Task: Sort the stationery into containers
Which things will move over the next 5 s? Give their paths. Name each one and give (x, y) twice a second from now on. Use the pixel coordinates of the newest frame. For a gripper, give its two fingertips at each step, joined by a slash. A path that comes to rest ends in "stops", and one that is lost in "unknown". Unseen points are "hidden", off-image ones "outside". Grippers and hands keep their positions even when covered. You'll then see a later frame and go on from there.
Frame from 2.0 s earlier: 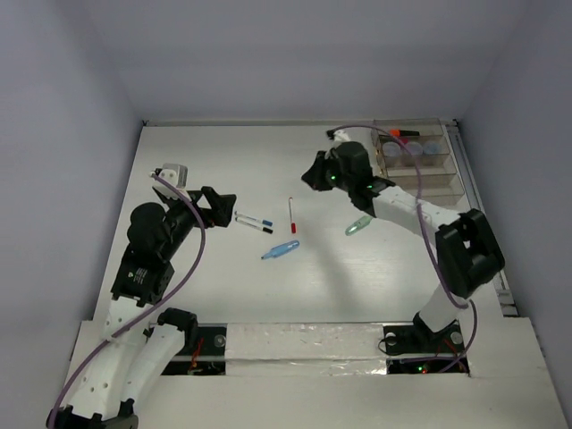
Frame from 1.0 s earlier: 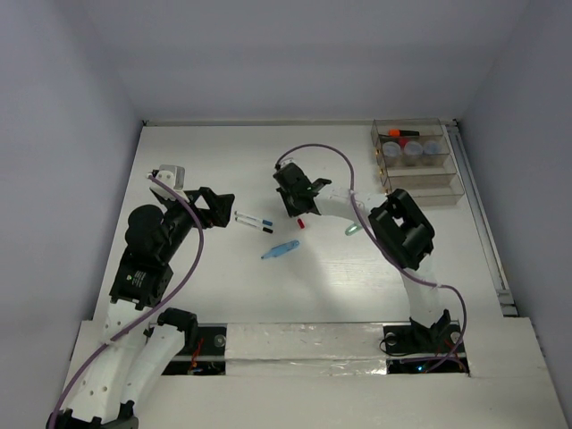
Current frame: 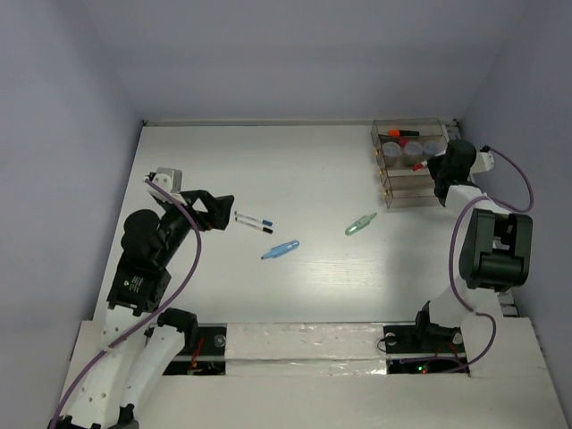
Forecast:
red-capped white marker: (431, 160) (427, 159) (418, 164) (412, 171) stops
blue-capped white marker: (254, 218) (254, 218) (254, 218) (254, 218) (254, 218) (254, 218) (254, 218) (256, 214) (294, 192) (365, 175) (421, 162)
robot's right gripper: (434, 159)/(434, 159) (430, 159)/(430, 159) (427, 155)/(427, 161) (409, 146)/(409, 146) (267, 181)/(274, 177) (253, 218)/(259, 210) (253, 219)/(258, 213) (257, 213)/(260, 210) (300, 183)/(300, 183) (417, 155)/(417, 155) (423, 163)/(423, 163)

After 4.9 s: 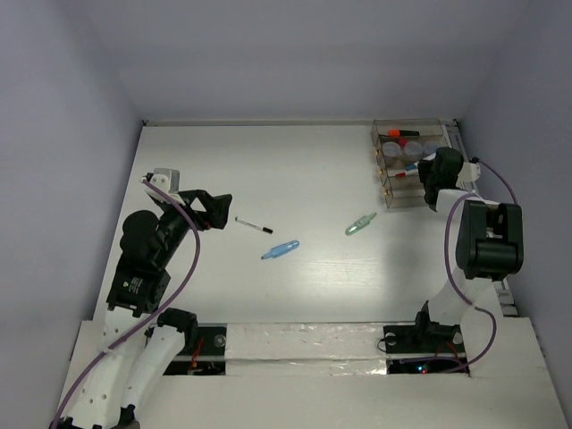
blue-capped white marker: (423, 161) (413, 166) (407, 168) stops
black-capped white marker: (254, 225) (254, 225) (254, 225) (254, 225) hidden hidden (253, 223) (256, 220) (301, 185) (386, 170) (404, 173)
robot's left gripper: (198, 190)/(230, 194) (198, 191)/(231, 194) (197, 190)/(230, 194) (178, 190)/(213, 188) stops
robot's right gripper: (423, 162)/(423, 162) (422, 156)/(422, 165) (370, 141)/(370, 141) (252, 212)/(265, 201) (246, 240)/(255, 225) (249, 233)/(256, 222) (252, 217)/(259, 205) (258, 221)/(259, 219) (283, 197)/(283, 197) (413, 154)/(413, 154) (422, 161)/(422, 161)

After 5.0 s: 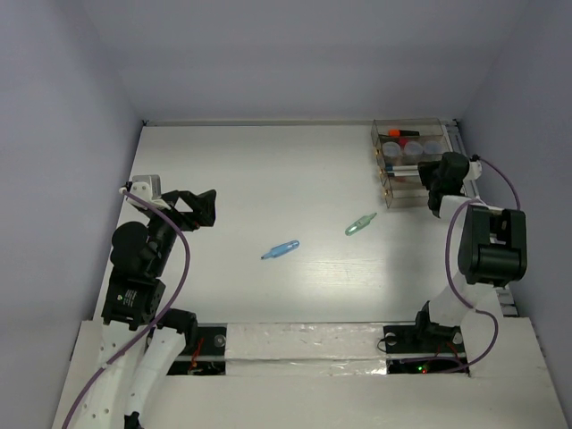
robot's right gripper: (420, 162)/(420, 162) (347, 167)/(363, 173) (349, 221)/(369, 225) (332, 221)/(351, 220) (323, 226)/(341, 221) (328, 221)/(340, 220) (332, 220)/(347, 220) (332, 214)/(342, 215) (333, 212)/(344, 213) (337, 214)/(345, 215) (338, 216)/(346, 217)

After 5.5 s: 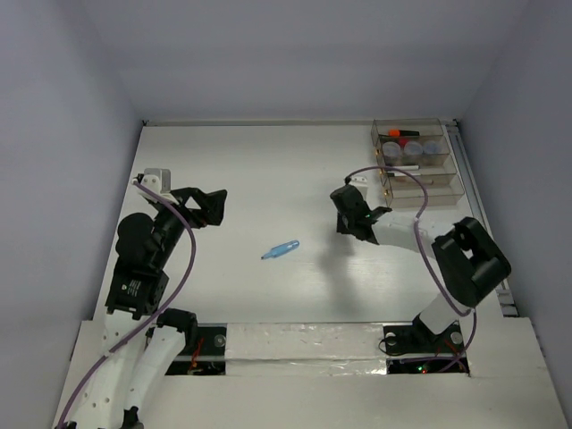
green highlighter: hidden (321, 192) (313, 183) (310, 184) (309, 189) (308, 192) (308, 192) (307, 192) (306, 192) (303, 196) (300, 203)
translucent green highlighter cap: hidden (328, 198) (322, 189) (320, 191) (319, 196) (318, 199) (318, 199) (318, 199) (317, 197) (316, 196) (313, 194)
robot's left gripper: (193, 188)/(226, 190) (236, 202)/(260, 207) (284, 216)/(306, 227) (290, 195)/(309, 206) (298, 189)/(313, 199) (303, 190)/(317, 200) (305, 191)/(315, 199) (306, 194)/(313, 199) (307, 196)/(311, 198) (303, 202)/(306, 204) (300, 210)/(303, 213)
robot's right gripper: (342, 223)/(348, 223) (330, 210)/(336, 209) (326, 201)/(331, 199) (326, 202)/(331, 200) (325, 208)/(330, 206) (324, 210)/(328, 208) (324, 210)/(328, 208) (324, 210)/(328, 208) (323, 208)/(328, 206) (326, 194)/(331, 192) (319, 181)/(324, 179)

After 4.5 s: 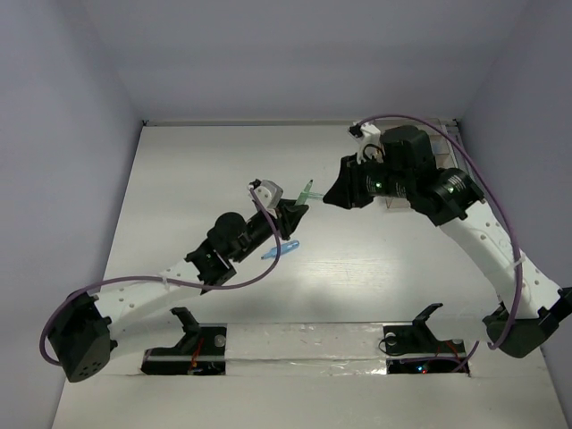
green highlighter: (303, 196) (300, 203) (299, 204) (300, 206) (303, 208) (303, 211) (303, 213) (301, 216) (299, 222) (299, 221) (297, 217)
translucent green highlighter cap: (316, 197) (313, 195) (310, 189) (311, 189) (313, 192) (311, 197) (307, 206) (304, 211) (302, 217) (301, 217) (298, 213)
robot's left gripper: (303, 201)/(306, 203) (300, 210)/(303, 212) (299, 211)/(302, 214) (300, 213)/(303, 216) (302, 216)/(305, 218) (303, 219)/(306, 221) (303, 219)/(306, 221) (302, 223)/(305, 225) (301, 227)/(304, 230) (299, 227)/(302, 230) (296, 221)/(299, 223)
robot's right gripper: (326, 196)/(331, 194) (320, 181)/(325, 179) (314, 174)/(318, 173) (313, 175)/(316, 174) (313, 180)/(316, 178) (311, 185)/(314, 183) (307, 200)/(310, 198) (301, 204)/(304, 202) (298, 213)/(302, 211) (300, 216)/(304, 214) (295, 212)/(298, 210)

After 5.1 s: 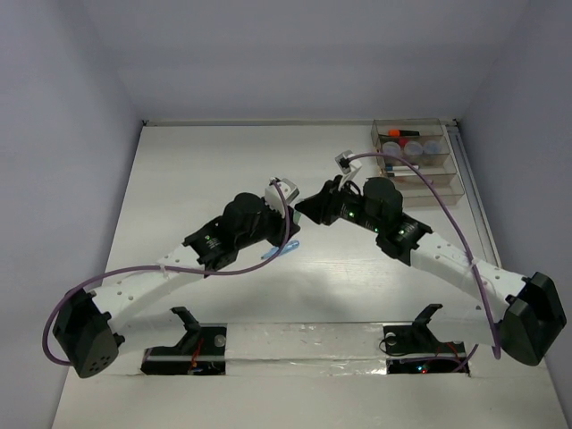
green highlighter: (297, 216) (295, 213) (294, 224) (371, 178) (430, 181) (431, 188) (428, 195) (426, 201) stops
translucent green highlighter cap: (298, 213) (297, 209) (296, 218) (376, 174) (435, 178) (437, 186) (436, 194) (434, 200) stops
robot's left gripper: (296, 221)/(299, 224) (296, 218)/(299, 220) (270, 181)/(295, 197) (257, 205)/(284, 219) (253, 212)/(279, 224) (253, 212)/(280, 225) (254, 213)/(281, 224) (251, 212)/(277, 220) (248, 210)/(274, 216) (242, 204)/(267, 210) (242, 205)/(267, 211)
robot's right gripper: (294, 212)/(298, 210) (293, 205)/(297, 204) (294, 211)/(298, 211) (376, 162)/(381, 164) (443, 170)/(447, 174) (440, 177)/(446, 185) (417, 161)/(418, 161) (301, 241)/(313, 233) (295, 253)/(307, 238) (291, 254)/(301, 237) (285, 248)/(291, 238)

